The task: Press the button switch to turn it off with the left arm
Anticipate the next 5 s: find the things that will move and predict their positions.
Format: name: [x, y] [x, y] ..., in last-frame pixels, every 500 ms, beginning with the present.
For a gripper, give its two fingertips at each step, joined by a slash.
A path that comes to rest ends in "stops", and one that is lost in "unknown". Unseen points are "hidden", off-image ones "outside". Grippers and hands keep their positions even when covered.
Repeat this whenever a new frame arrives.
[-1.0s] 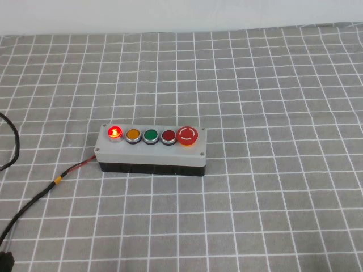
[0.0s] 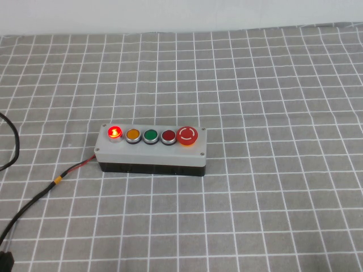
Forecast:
robot's left gripper: [8, 264]/[8, 264] outside [9, 230]/[9, 230] [50, 178]/[50, 178] [93, 131]/[93, 131] [117, 131]/[117, 131] [116, 130]/[116, 130] [116, 129]/[116, 129] [68, 97]/[68, 97] outside outside

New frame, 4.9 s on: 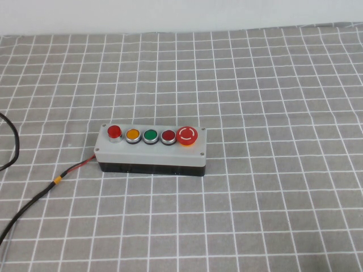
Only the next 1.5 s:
robot's left gripper: outside outside outside [7, 263]/[7, 263]

